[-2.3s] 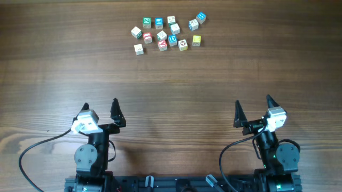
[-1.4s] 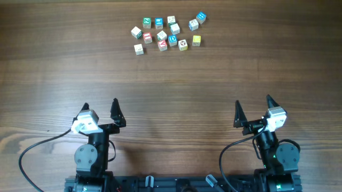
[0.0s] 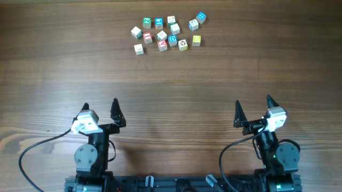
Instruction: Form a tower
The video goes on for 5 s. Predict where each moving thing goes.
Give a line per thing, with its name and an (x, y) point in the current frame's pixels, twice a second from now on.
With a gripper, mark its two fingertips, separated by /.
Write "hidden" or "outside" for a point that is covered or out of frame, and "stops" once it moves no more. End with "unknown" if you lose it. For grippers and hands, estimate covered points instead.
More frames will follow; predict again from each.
robot's left gripper: (88, 104)/(115, 99) (88, 104)/(115, 99) (88, 104)/(115, 99) (88, 104)/(115, 99) (59, 93)/(94, 90) (45, 36)/(87, 27) (93, 40)/(105, 38) (108, 44)/(108, 44) (112, 42)/(112, 42) (140, 41)/(140, 41) (149, 27)/(149, 27)

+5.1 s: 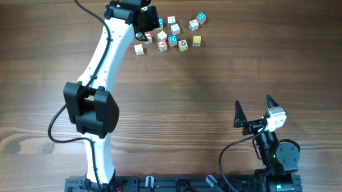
white block with letter W: (162, 36) hidden hidden hidden hidden hidden hidden hidden hidden (147, 37) (146, 71)
robot's left gripper: (150, 23)/(150, 23) (170, 27)/(170, 27) (161, 32)/(172, 30) (159, 35)/(169, 33) (157, 38)/(170, 36) (158, 38)/(168, 36) (158, 37)/(167, 36) (158, 37)/(167, 37) (157, 31)/(161, 31) (138, 33)/(143, 33) (144, 68)/(149, 68)

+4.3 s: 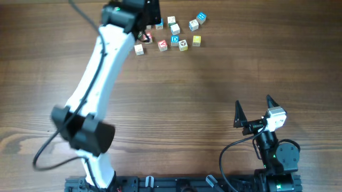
white block with letter W: (147, 24) (146, 58) hidden hidden hidden hidden hidden hidden hidden hidden hidden
robot's left gripper: (144, 11)/(149, 11) (140, 59)/(146, 58) (156, 81)/(161, 81) (159, 83)/(164, 82) (160, 82)/(165, 82) (160, 78)/(165, 78) (165, 80)/(172, 80) (165, 81)/(172, 81) (165, 83)/(171, 83) (165, 84)/(173, 84) (166, 82)/(174, 82)

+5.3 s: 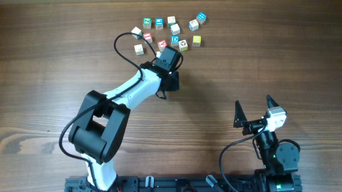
robot's left gripper: (166, 84)/(172, 84) (162, 83)/(177, 83) outside outside (133, 21)/(143, 17) (132, 33)/(143, 29) (128, 34)/(139, 30) (127, 31)/(139, 27) (127, 34)/(141, 29) (126, 35)/(140, 29) (129, 33)/(141, 28)

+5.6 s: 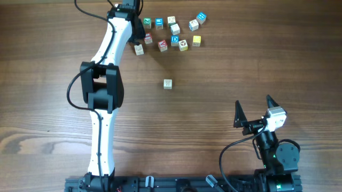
white block with green side: hidden hidden hidden hidden hidden (131, 37) (162, 60) (170, 75) hidden hidden hidden
robot's left gripper: (127, 38)/(139, 35) (128, 35)/(136, 33) (125, 35)/(134, 34) (126, 35)/(133, 33) (122, 26)/(127, 25) (127, 37)/(133, 36) (159, 57)/(165, 57) (169, 73)/(173, 73) (162, 72)/(166, 71) (163, 79)/(167, 78) (164, 78)/(168, 78)

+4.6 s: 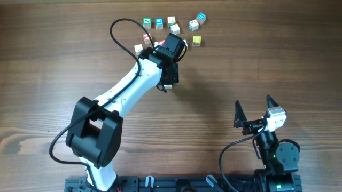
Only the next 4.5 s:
robot's left gripper: (163, 78)/(167, 78) (165, 78)/(169, 78) (165, 79)/(169, 79) stops

